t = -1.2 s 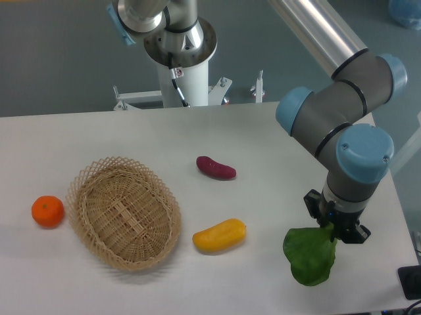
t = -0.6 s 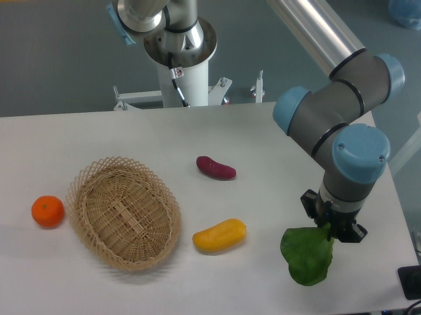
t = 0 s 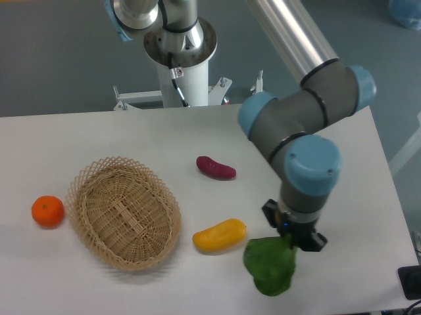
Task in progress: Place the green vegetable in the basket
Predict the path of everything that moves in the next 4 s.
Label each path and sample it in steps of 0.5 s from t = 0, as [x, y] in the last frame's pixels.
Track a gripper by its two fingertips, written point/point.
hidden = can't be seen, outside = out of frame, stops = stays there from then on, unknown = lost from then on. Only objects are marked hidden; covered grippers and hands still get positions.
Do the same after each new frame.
green bok choy with white stem: [276, 256] [210, 243] [171, 230] [133, 218] [111, 209] stops
gripper: [295, 248]/[284, 239] [228, 234]/[219, 226] [174, 215]/[168, 206] [129, 204]/[122, 192] [130, 211]/[115, 182] [159, 226]/[140, 198] [236, 247]/[208, 220] [298, 246]/[267, 219] [329, 223]/[298, 194]

